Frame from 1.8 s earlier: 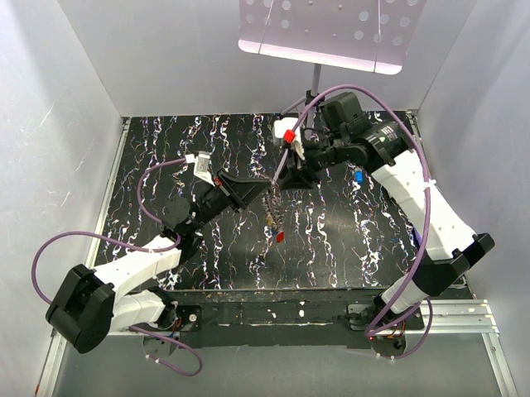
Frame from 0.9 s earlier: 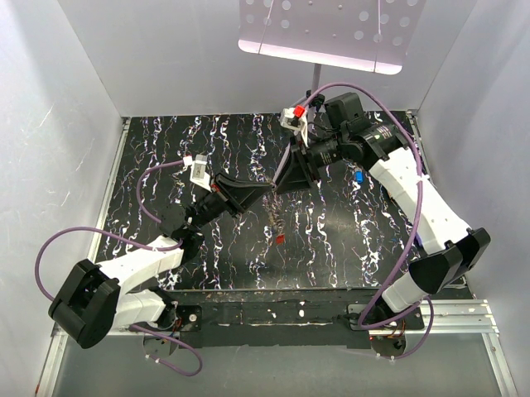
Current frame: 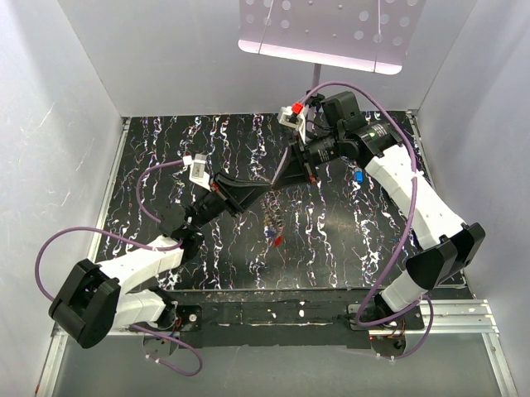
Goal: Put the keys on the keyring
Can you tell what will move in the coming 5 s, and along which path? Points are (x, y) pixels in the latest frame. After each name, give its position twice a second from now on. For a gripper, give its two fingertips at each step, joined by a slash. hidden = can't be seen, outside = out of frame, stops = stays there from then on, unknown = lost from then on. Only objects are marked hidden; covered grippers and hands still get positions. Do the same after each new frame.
large keyring with colored keys: (272, 210) (286, 225) (280, 227) (282, 226) (284, 225) (283, 225) (281, 224) (283, 224) (281, 220) (280, 210) (280, 203)
robot's left gripper: (269, 183)/(269, 184) (262, 171)/(266, 185) (280, 196)/(280, 210) (279, 201)/(282, 211) (276, 196)/(280, 209) (279, 198)/(281, 207) (281, 198)/(281, 202) (281, 200)/(281, 201) (278, 204)/(278, 205) (278, 186)/(278, 187) (279, 183)/(279, 183)
robot's right gripper: (272, 186)/(272, 186) (287, 200)/(287, 200) (283, 201)/(283, 201) (283, 199)/(283, 199) (283, 199)/(283, 199) (282, 199)/(282, 199) (282, 199)/(282, 199) (282, 199)/(282, 199) (287, 197)/(286, 192) (289, 189)/(288, 185) (288, 177)/(287, 173)

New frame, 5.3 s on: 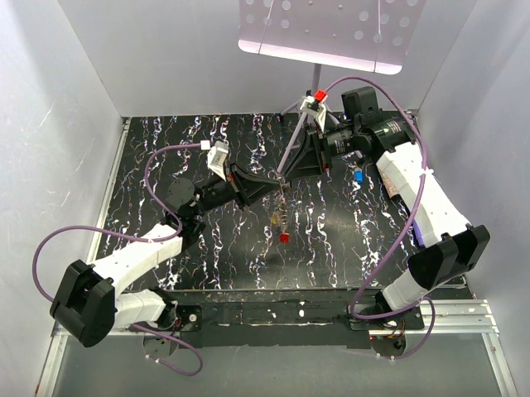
large keyring with colored keys: (281, 204) (281, 204) (281, 205) (281, 206) (282, 208) (286, 218) (288, 226) stops
robot's left gripper: (279, 182)/(280, 183) (280, 182)/(280, 183) (279, 181)/(280, 182) (280, 182)/(280, 183) (280, 183)/(281, 185) (258, 171)/(264, 184) (264, 175)/(268, 182) (279, 191)/(281, 197) (284, 194)/(285, 197) (283, 197)/(284, 200) (285, 199)/(285, 201)
robot's right gripper: (285, 177)/(284, 174) (282, 178)/(282, 175) (280, 178)/(280, 178) (280, 180)/(280, 179) (281, 186)/(281, 186) (285, 192)/(285, 192) (286, 196)/(286, 196) stops

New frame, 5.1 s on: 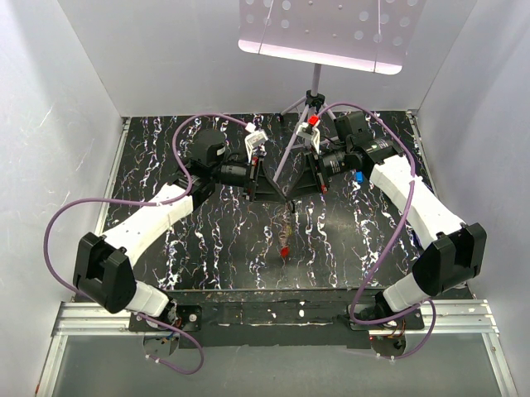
large keyring with colored keys: (287, 223) (282, 220) (286, 204) (288, 195) (291, 193) (288, 191) (291, 191) (294, 190) (291, 197) (284, 206) (288, 203)
robot's left gripper: (286, 199)/(286, 201) (286, 199)/(286, 199) (284, 182)/(284, 183) (291, 165)/(291, 166) (292, 166)/(292, 167) (293, 167)/(293, 168) (291, 167)/(291, 168) (289, 167)/(289, 168) (287, 174)/(287, 175) stops
robot's right gripper: (285, 196)/(285, 196) (287, 197)/(286, 194) (300, 172)/(299, 166) (298, 157)/(298, 151) (298, 161)/(298, 156) (298, 164)/(298, 164) (299, 167)/(299, 167) (299, 176)/(299, 172) (298, 171)/(296, 163) (293, 174)/(291, 168) (294, 172)/(292, 164)

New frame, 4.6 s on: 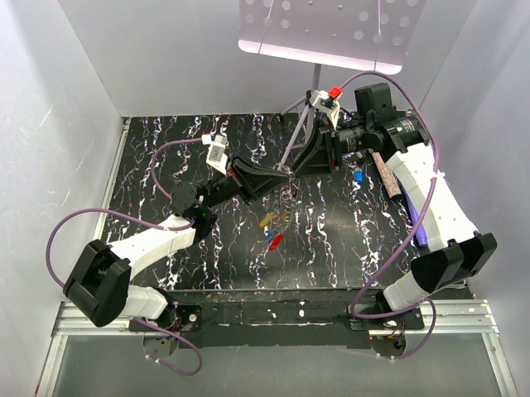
large keyring with colored keys: (282, 207) (290, 202) (286, 200) (285, 200) (287, 208) (288, 222) (284, 228) stops
robot's left gripper: (288, 174)/(288, 175) (288, 173)/(288, 174) (287, 170)/(288, 171) (287, 170)/(288, 171) (267, 160)/(268, 168) (275, 186)/(277, 191) (281, 189)/(283, 193) (283, 191)/(285, 195) (287, 196)/(288, 198) (287, 199)/(288, 201) (287, 202)/(287, 202)
robot's right gripper: (293, 174)/(291, 168) (294, 172)/(292, 166) (292, 174)/(291, 172) (289, 173)/(289, 173) (291, 191)/(291, 191) (290, 199)/(290, 199) (289, 201)/(289, 201) stops

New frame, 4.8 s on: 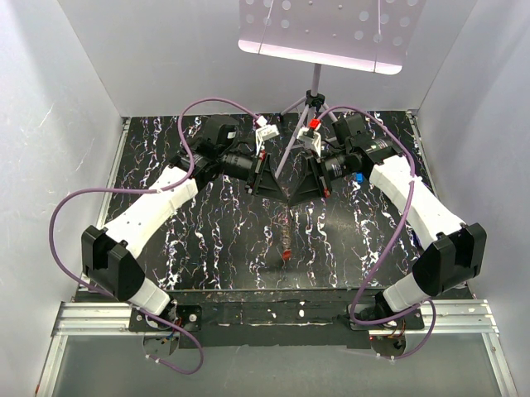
large keyring with colored keys: (287, 226) (282, 222) (274, 200) (270, 180) (271, 177) (272, 178) (273, 179) (274, 182) (276, 187) (279, 192) (277, 193)
robot's left gripper: (288, 200)/(288, 201) (283, 204)/(284, 204) (269, 172)/(270, 173) (263, 154)/(263, 154) (271, 154)/(271, 155) (272, 156)/(272, 156) (272, 155)/(272, 155) (273, 156)/(273, 157) (275, 161)/(275, 161) stops
robot's right gripper: (286, 202)/(286, 202) (292, 201)/(289, 195) (299, 180)/(297, 173) (287, 154)/(286, 148) (280, 152)/(280, 149) (280, 156)/(280, 155) (281, 158)/(281, 158) (280, 165)/(280, 165) (288, 160)/(285, 154) (284, 167)/(282, 163) (281, 167)/(281, 167)

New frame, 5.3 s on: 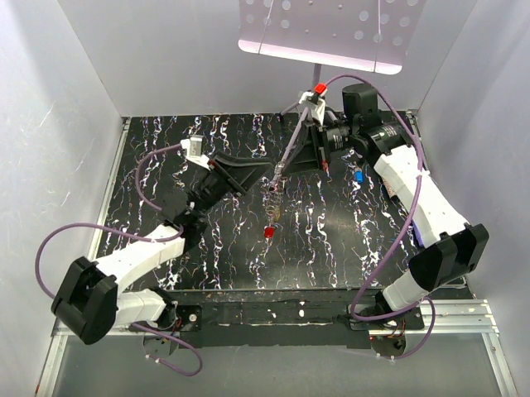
large keyring with colored keys: (274, 198) (278, 213) (282, 230) (282, 232) (282, 231) (282, 231) (282, 234) (283, 235) (285, 233) (282, 229) (278, 225)
robot's left gripper: (269, 159)/(270, 162) (267, 174)/(267, 179) (280, 204)/(279, 205) (281, 209)/(281, 209) (283, 212)/(284, 212) (281, 214)/(282, 214) (281, 213)/(282, 214) (282, 212)/(284, 212) (284, 212)/(285, 212) (285, 212)/(285, 212) (281, 216)/(281, 217)
robot's right gripper: (281, 172)/(281, 172) (287, 203)/(287, 203) (282, 212)/(282, 212) (282, 214)/(282, 214) (282, 215)/(282, 215) (283, 216)/(283, 216) (284, 216)/(284, 216) (284, 215)/(284, 215) (284, 215)/(284, 215) (285, 215)/(284, 213) (296, 193)/(293, 188)

